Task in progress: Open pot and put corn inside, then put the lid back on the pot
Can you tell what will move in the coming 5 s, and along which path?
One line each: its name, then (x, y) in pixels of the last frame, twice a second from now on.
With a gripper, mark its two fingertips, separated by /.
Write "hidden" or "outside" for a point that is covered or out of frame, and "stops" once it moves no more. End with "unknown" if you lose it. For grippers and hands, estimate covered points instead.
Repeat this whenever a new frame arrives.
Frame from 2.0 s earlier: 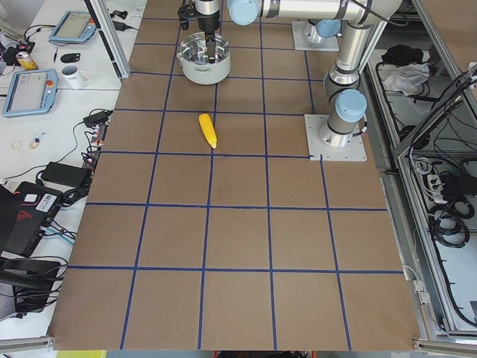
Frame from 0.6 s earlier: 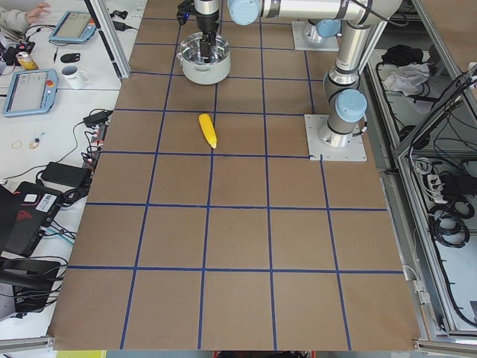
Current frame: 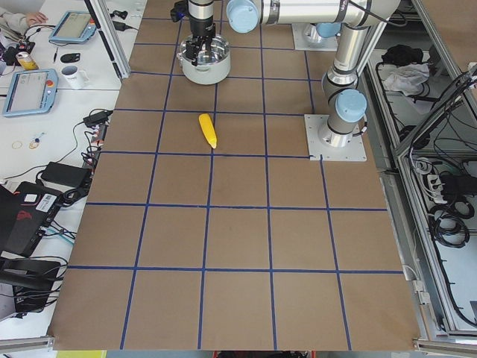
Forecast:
right gripper (near arm): (194, 65)/(208, 57) (185, 80)/(204, 70) (185, 95)/(206, 85) (188, 110)/(210, 101) (190, 117)/(211, 108) (193, 124)/(213, 115) (195, 128)/(214, 120) (198, 131)/(214, 125) (200, 132)/(213, 126) (200, 127)/(211, 121) (200, 122)/(209, 116)

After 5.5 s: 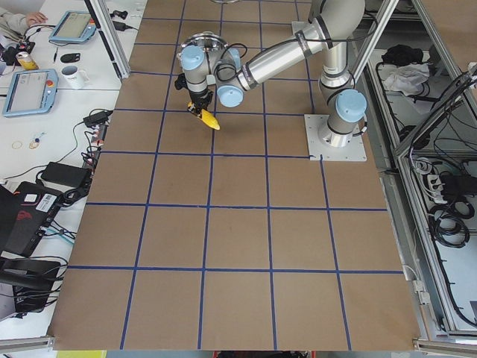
yellow corn cob: (204, 116) (202, 91) (199, 66) (197, 42) (200, 42) (201, 43) (202, 44) (202, 46) (202, 51) (203, 58) (203, 59)
right gripper (near arm): (199, 116)/(206, 110) (197, 92)/(202, 86) (195, 68)/(198, 62) (194, 46)/(195, 39) (197, 46)/(197, 39) (199, 46)/(199, 39) (199, 47)/(199, 41) (200, 49)/(200, 42) (200, 51)/(200, 43) (200, 53)/(200, 44) (199, 44)/(199, 36)

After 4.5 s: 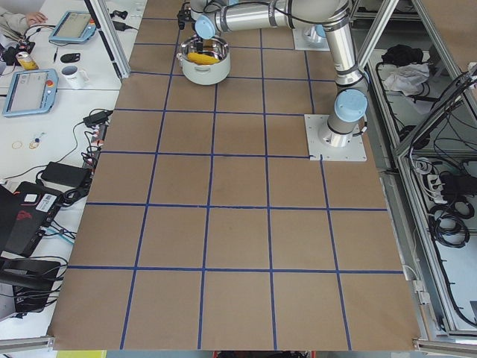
glass pot lid: hidden hidden hidden (208, 16) (206, 25) (204, 36) (203, 46) stops
right gripper (near arm): (200, 53)/(200, 44) (199, 43)/(199, 35) (197, 39)/(198, 32) (191, 49)/(193, 41) (196, 53)/(197, 45) (204, 56)/(205, 47) (211, 58)/(211, 49) stops
left gripper (far arm): outside outside outside (206, 12)/(206, 7) (204, 21)/(205, 17) (202, 32)/(202, 28) (200, 43)/(201, 38) stops

